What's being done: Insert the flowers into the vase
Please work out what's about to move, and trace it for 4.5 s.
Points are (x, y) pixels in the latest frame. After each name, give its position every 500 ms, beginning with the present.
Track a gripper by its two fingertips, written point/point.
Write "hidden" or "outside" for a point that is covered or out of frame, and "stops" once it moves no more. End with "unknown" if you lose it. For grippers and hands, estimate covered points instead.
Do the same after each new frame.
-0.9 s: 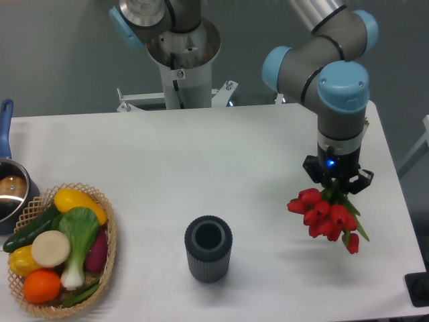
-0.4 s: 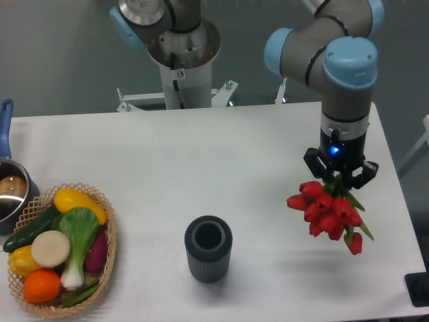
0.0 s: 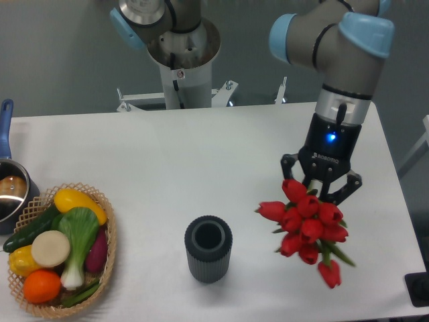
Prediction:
red tulip bouquet: (309, 225) (283, 195) (261, 182) (253, 191) (245, 200) (232, 207) (222, 215) (214, 231) (212, 235) (212, 235)
gripper: (306, 216)/(306, 216) (270, 203)/(270, 203) (245, 195)/(245, 195) (230, 212)/(230, 212) (231, 213)/(231, 213) (222, 222)/(218, 217) (237, 237)/(206, 201) (249, 239)/(217, 207) (293, 226)/(255, 201) (353, 210)/(311, 197)

